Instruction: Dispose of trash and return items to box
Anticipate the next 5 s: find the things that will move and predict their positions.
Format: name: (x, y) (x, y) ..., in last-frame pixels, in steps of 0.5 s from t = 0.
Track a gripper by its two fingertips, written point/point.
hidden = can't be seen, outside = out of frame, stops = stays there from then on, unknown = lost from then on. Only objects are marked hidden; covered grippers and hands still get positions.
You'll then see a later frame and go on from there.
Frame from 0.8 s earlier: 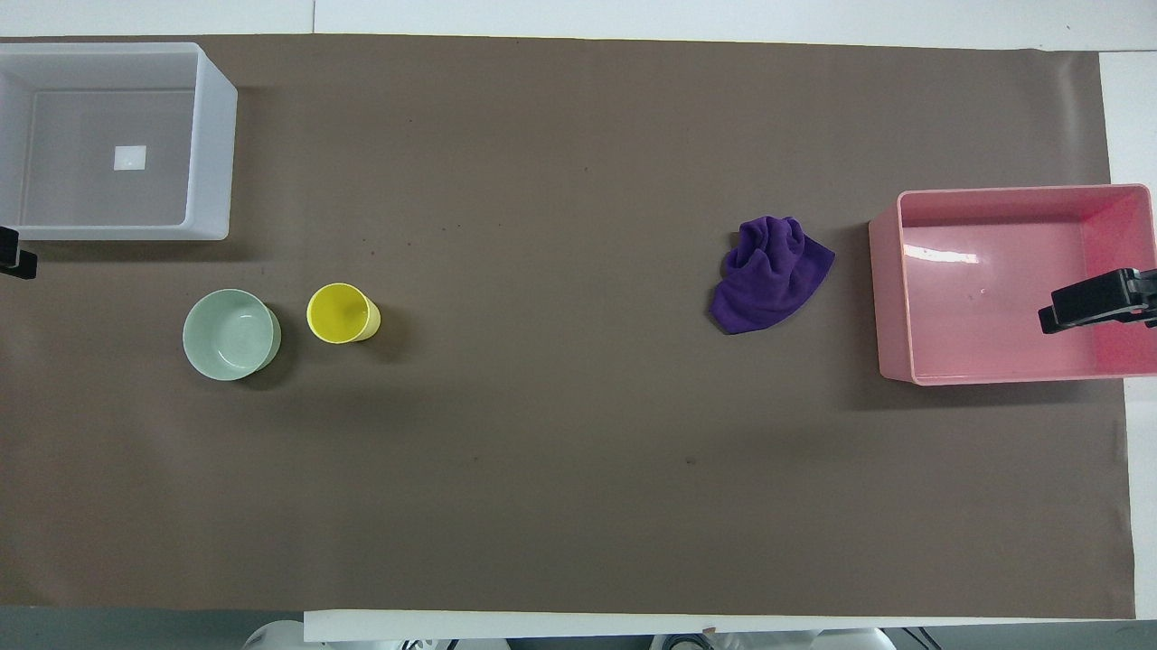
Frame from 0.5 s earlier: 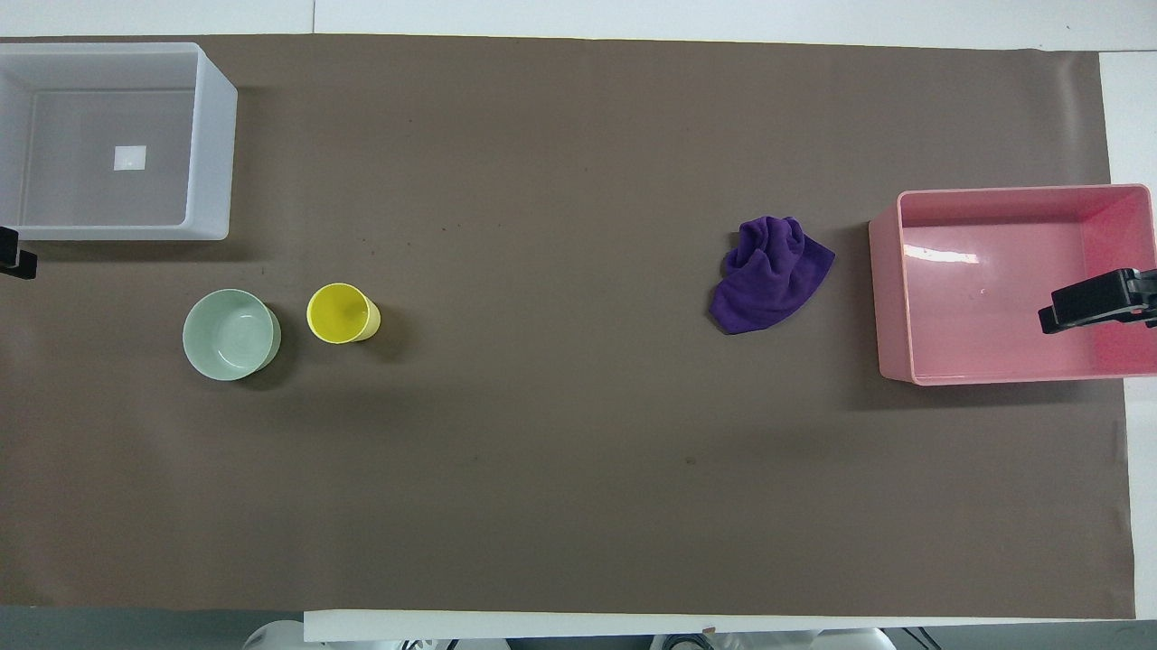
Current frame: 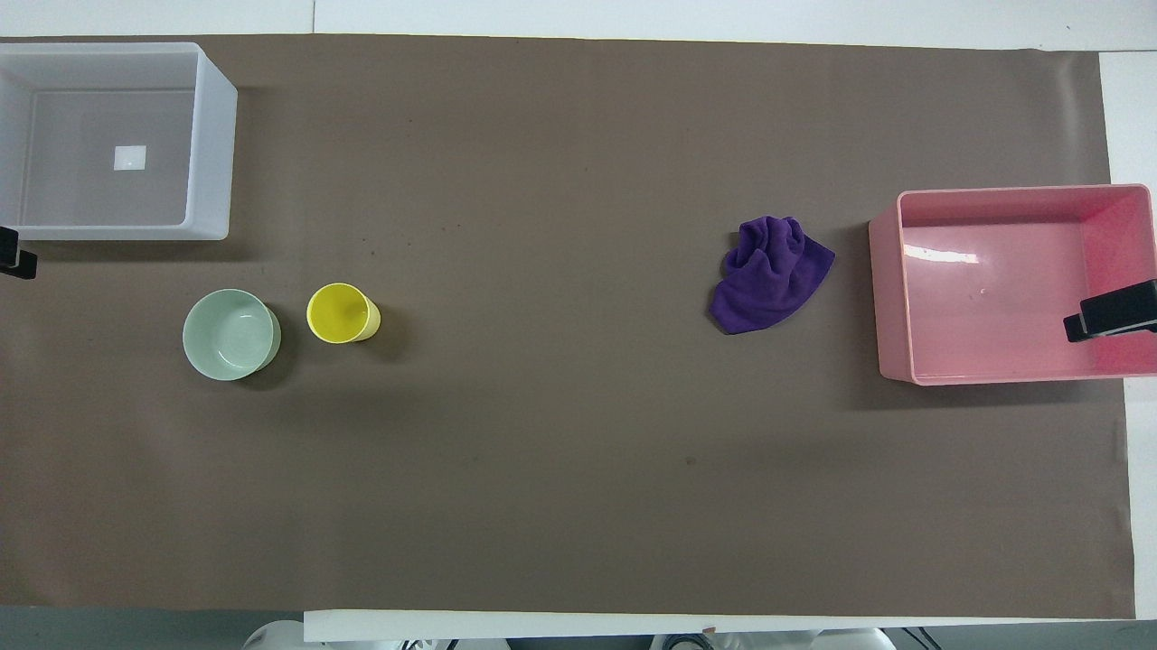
pale green bowl: (231, 334) (231, 334) (231, 334) (232, 336) (238, 349) (178, 326) (98, 214) (132, 158) (147, 158) stops
purple cloth: (770, 276) (770, 276) (770, 276) (770, 276) (773, 274) (827, 245) (978, 255) (1008, 301) (996, 320) (983, 320) (974, 320)
robot's left gripper: (22, 266)/outside (24, 275)/outside (94, 312)/(5, 318) (203, 366)/(133, 374) (215, 365)/(199, 367) (167, 360)/(165, 360) (33, 232)/(31, 232) (97, 165)/(95, 166) (105, 139)/(64, 156) (194, 226)/(120, 248) (339, 327)/(272, 341)
robot's right gripper: outside/(1073, 329) (1001, 252)/(917, 262) (840, 236)/(772, 246) (814, 253)/(757, 260) (791, 256)/(779, 256) (827, 221)/(815, 220) (1010, 222)/(997, 222) (1041, 281)/(1031, 281) (1020, 302)/(1009, 302) (1022, 300)/(994, 302) (1050, 274)/(979, 284)

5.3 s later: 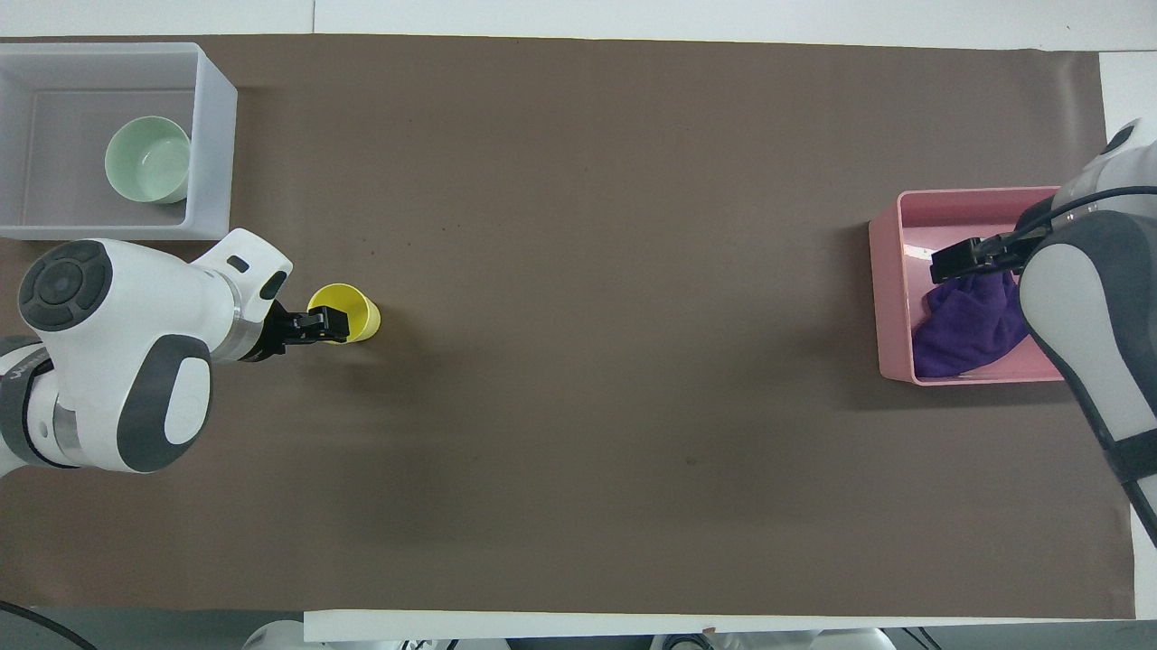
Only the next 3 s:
yellow cup: (342, 314) (347, 327) (249, 238) (78, 143) (143, 173) stops
robot's left gripper: (341, 329)/(283, 342) (321, 328)/(317, 329) (219, 250)/(217, 251) (41, 156)/(38, 157) (112, 185)/(109, 187) (77, 142)/(23, 168) (51, 249)/outside
robot's right gripper: (1012, 267)/(937, 275) (1081, 289)/(993, 299) (1134, 309)/(1037, 320) (1109, 298)/(1014, 312) stops

